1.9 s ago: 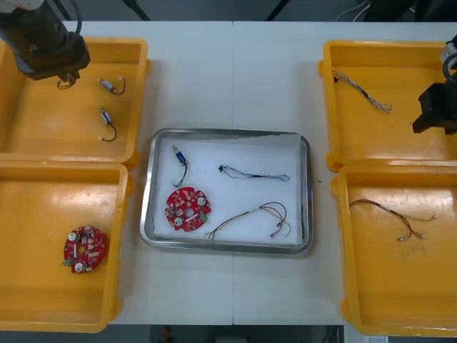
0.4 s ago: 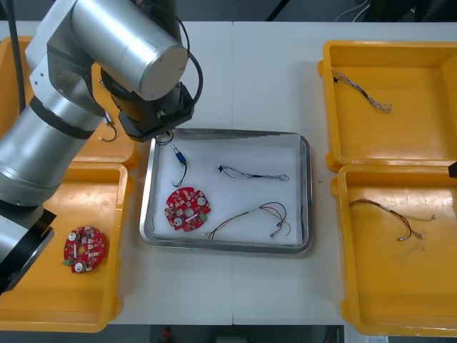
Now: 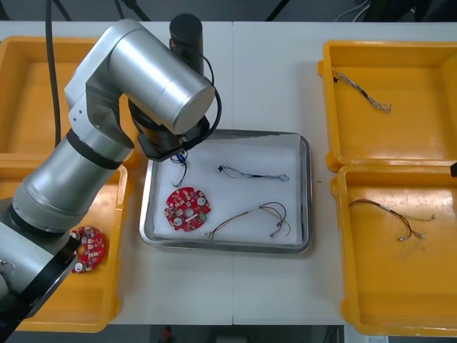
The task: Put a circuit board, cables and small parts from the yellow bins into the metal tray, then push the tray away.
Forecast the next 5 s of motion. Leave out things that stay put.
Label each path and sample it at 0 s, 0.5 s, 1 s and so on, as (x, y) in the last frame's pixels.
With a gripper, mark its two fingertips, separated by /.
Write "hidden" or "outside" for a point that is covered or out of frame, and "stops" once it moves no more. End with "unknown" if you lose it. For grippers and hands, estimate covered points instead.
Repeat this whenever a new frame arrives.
gold jack plug with short wire: (179, 151) (191, 159) hidden hidden (199, 171) (199, 171) (199, 171) (199, 171) (199, 171) (199, 171) hidden
left gripper: (175, 148)/(184, 144) (188, 158)/(196, 154) (194, 167)/(203, 164) (196, 169)/(204, 166) (191, 169)/(211, 161) (172, 160)/(196, 152) (115, 141)/(145, 134) (71, 138)/(97, 129) (48, 159)/(55, 142) (29, 179)/(20, 155) (25, 189)/(17, 167)
right gripper: (451, 171)/(456, 150) (451, 171)/(456, 150) (451, 171)/(456, 150) (451, 171)/(456, 150) (451, 171)/(456, 150) (451, 171)/(456, 150) (437, 177)/(445, 152) (405, 182)/(412, 156) (345, 186)/(348, 164) (291, 196)/(290, 175) (262, 223)/(263, 202)

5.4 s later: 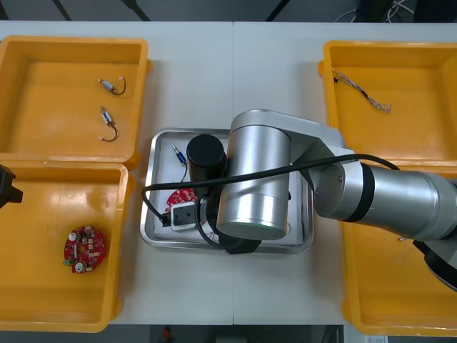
gold jack plug with short wire: hidden hidden (199, 171) (199, 171) (201, 175) (201, 163) (202, 140) (204, 113) (206, 91) (208, 69) (208, 56)
metal tray with white liner: (227, 191) (227, 191) (227, 191) (227, 191) (228, 196) (229, 182) (231, 156) (232, 127) (234, 104) (235, 81) (233, 67)
blue jack plug with short wire: (181, 164) (181, 164) (181, 164) (181, 164) (181, 168) (182, 157) (183, 135) (185, 108) (188, 86) (191, 64) (191, 51)
round red circuit board: (187, 209) (187, 209) (187, 209) (187, 209) (187, 213) (190, 201) (191, 175) (193, 145) (196, 121) (199, 98) (199, 85)
blue and white twisted cable: hidden hidden (253, 174) (253, 174) (254, 179) (255, 166) (255, 142) (255, 114) (255, 92) (256, 71) (255, 59)
multicoloured branched cable: (252, 218) hidden hidden hidden hidden (254, 204) hidden hidden hidden hidden hidden
right gripper: (239, 245)/(241, 223) (242, 253)/(244, 230) (244, 260)/(246, 238) (243, 252)/(245, 244) (243, 258)/(244, 251) (245, 242)/(246, 235) (249, 212)/(250, 204) (251, 178)/(252, 170) (251, 153)/(252, 146) (251, 129)/(252, 123) (251, 116)/(253, 108)

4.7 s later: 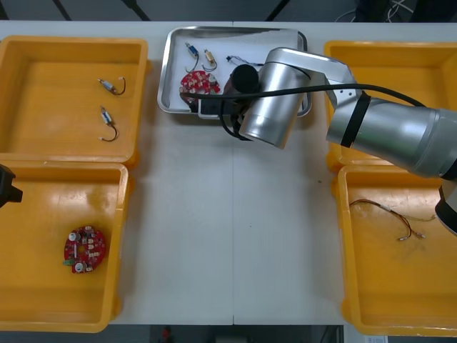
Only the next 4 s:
right gripper: (251, 119)/(252, 113) (249, 119)/(253, 106) (252, 128)/(258, 106) (280, 133)/(285, 111) (330, 135)/(335, 110) (381, 137)/(386, 110) (399, 152)/(405, 126) (417, 167)/(424, 141) (434, 182)/(443, 157)

